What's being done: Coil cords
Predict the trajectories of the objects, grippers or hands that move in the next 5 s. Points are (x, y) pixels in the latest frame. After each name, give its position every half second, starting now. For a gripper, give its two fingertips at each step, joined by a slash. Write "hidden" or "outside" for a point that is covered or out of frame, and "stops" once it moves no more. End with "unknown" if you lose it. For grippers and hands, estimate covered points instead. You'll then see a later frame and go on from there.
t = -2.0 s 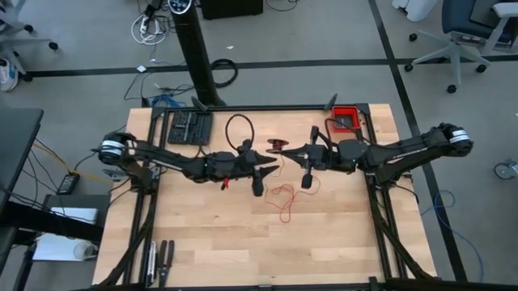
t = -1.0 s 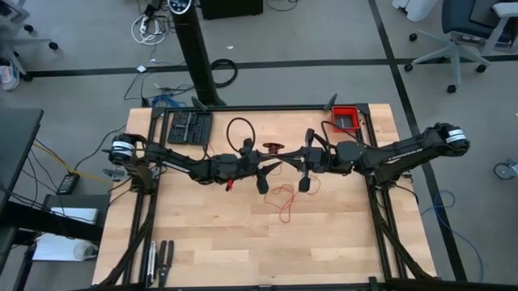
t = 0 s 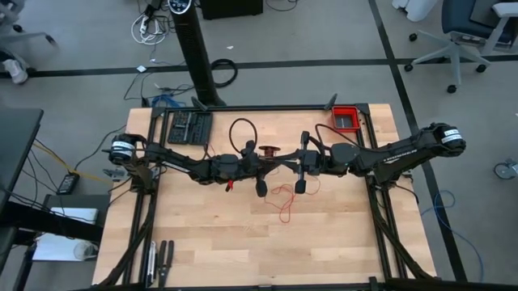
wire spool: (269, 152) (274, 162) (279, 172) (280, 179) (274, 188) (270, 197) (271, 202) (274, 194) (284, 187) (294, 180) (304, 173)
robot's left gripper: (280, 163)/(281, 164) (273, 163)/(273, 163) (265, 177)/(265, 177) (265, 176)/(265, 176) (276, 174)/(276, 174) (281, 182)/(281, 182) (279, 181)/(278, 186) (282, 181)/(281, 186) (278, 185)/(277, 190) (277, 180)/(277, 185) (284, 180)/(284, 185)
robot's right gripper: (274, 159)/(274, 159) (279, 159)/(279, 159) (285, 174)/(285, 174) (286, 183)/(286, 183) (281, 193)/(281, 193) (277, 201)/(277, 201) (279, 203)/(279, 203) (281, 196)/(281, 196) (284, 184)/(284, 184) (296, 178)/(296, 178) (310, 176)/(310, 176)

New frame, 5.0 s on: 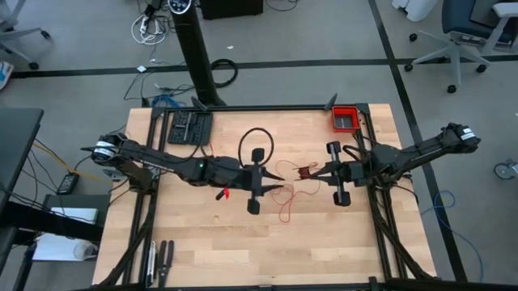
wire spool: (304, 173) (297, 171) (290, 169) (290, 167) (285, 167) (287, 168) (287, 169) (286, 168) (284, 168) (281, 164) (278, 158)
robot's left gripper: (284, 180)/(284, 185) (276, 162)/(277, 167) (277, 162)/(278, 167) (277, 164)/(278, 168) (277, 164)/(278, 169) (277, 164)/(278, 169) (277, 163)/(278, 168) (278, 166)/(279, 171) (278, 166)/(278, 166) (274, 160)/(274, 160) (272, 155)/(272, 155)
robot's right gripper: (310, 176)/(310, 176) (308, 170)/(308, 170) (295, 174)/(295, 174) (296, 172)/(296, 172) (290, 173)/(290, 173) (295, 172)/(295, 172) (293, 173)/(293, 173) (293, 173)/(293, 173) (289, 175)/(289, 174) (298, 167)/(297, 160) (298, 156)/(300, 151)

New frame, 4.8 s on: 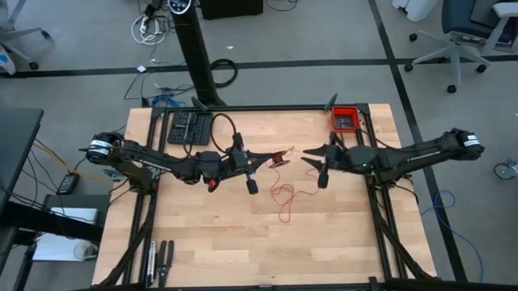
wire spool: (278, 158) (278, 158) (279, 157) (279, 155) (276, 151) (274, 146) (271, 146) (273, 154) (281, 150) (283, 146) (283, 154)
robot's left gripper: (272, 156)/(272, 156) (272, 155)/(272, 155) (272, 156)/(272, 156) (272, 151)/(272, 151) (261, 126)/(261, 126) (262, 132)/(262, 132) (266, 145)/(266, 145) (269, 154)/(269, 154) (272, 142)/(272, 142) (277, 142)/(277, 142) (278, 149)/(278, 149)
robot's right gripper: (302, 157)/(304, 151) (291, 158)/(293, 153) (288, 158)/(289, 155) (290, 153)/(290, 153) (268, 167)/(268, 167) (266, 176)/(266, 176) (270, 166)/(270, 166) (302, 146)/(302, 146) (289, 157)/(289, 157) (275, 155)/(275, 154) (292, 168)/(293, 162)

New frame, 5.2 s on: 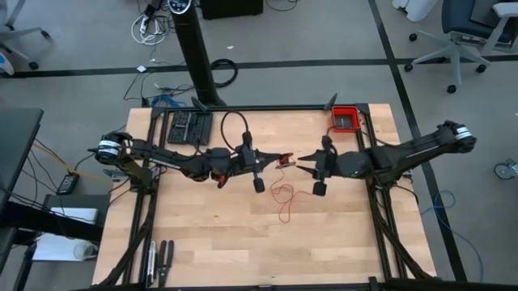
wire spool: (285, 160) (284, 159) (285, 158) (287, 157) (287, 152) (286, 150) (285, 150) (285, 150) (285, 150) (286, 151) (294, 153)
robot's left gripper: (280, 156)/(280, 156) (280, 157)/(280, 157) (280, 155)/(280, 156) (277, 154)/(280, 163) (279, 161)/(280, 169) (275, 157)/(278, 164) (270, 152)/(274, 159) (271, 155)/(275, 161) (270, 156)/(274, 162) (273, 161)/(273, 161) (260, 164)/(260, 164)
robot's right gripper: (297, 166)/(299, 160) (293, 168)/(293, 162) (288, 163)/(288, 163) (294, 162)/(294, 161) (291, 157)/(291, 157) (290, 156)/(290, 156) (290, 156)/(290, 156) (290, 156)/(290, 155) (290, 156)/(290, 155) (290, 156)/(290, 156) (298, 157)/(299, 157)

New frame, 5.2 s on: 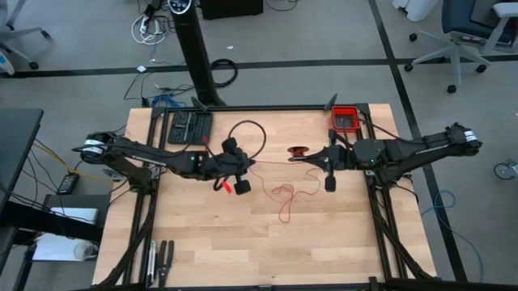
wire spool: (298, 154) (303, 160) (301, 173) (288, 184) (278, 188) (275, 195) (279, 192) (285, 184) (292, 177) (292, 172) (288, 169)
thin red wire: (283, 188) (283, 186) (279, 179) (271, 172) (270, 175) (270, 177) (270, 178) (271, 177) stops
robot's left gripper: (255, 163)/(255, 163) (251, 157)/(251, 158) (266, 149)/(266, 149) (274, 154)/(274, 154) (283, 158)/(283, 158) (284, 159)/(284, 159) (281, 154)/(282, 158) (275, 153)/(276, 158) (274, 159)/(274, 164) stops
robot's right gripper: (303, 159)/(303, 159) (310, 165)/(310, 165) (308, 176)/(308, 176) (292, 187)/(292, 187) (282, 193)/(282, 193) (281, 199)/(281, 199) (283, 198)/(283, 198) (294, 188)/(294, 188) (302, 178)/(302, 178) (291, 177)/(291, 177) (290, 176)/(290, 176)

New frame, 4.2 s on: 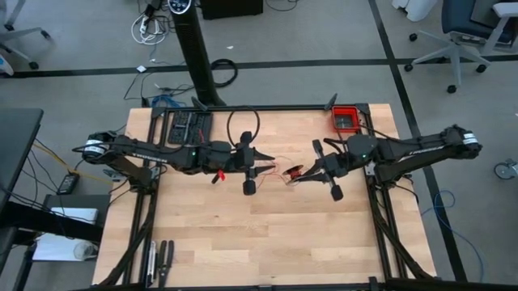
wire spool: (295, 174) (290, 171) (286, 168) (286, 165) (290, 163) (293, 161) (292, 153) (289, 142) (290, 143) (289, 140) (286, 135)
robot's left gripper: (274, 159)/(275, 166) (274, 159)/(275, 166) (273, 161)/(274, 168) (276, 159)/(276, 166) (275, 161)/(275, 161) (286, 158)/(286, 158) (286, 150)/(286, 150) (280, 141)/(280, 141) (281, 142)/(281, 142) (281, 143)/(281, 143) (278, 134)/(278, 134)
robot's right gripper: (299, 179)/(299, 179) (290, 176)/(290, 176) (289, 172)/(289, 172) (286, 172)/(286, 172) (291, 172)/(290, 167) (303, 163)/(304, 159) (305, 165)/(307, 161) (300, 159)/(302, 155) (292, 155)/(294, 151) (291, 153)/(291, 153) (286, 154)/(286, 154)

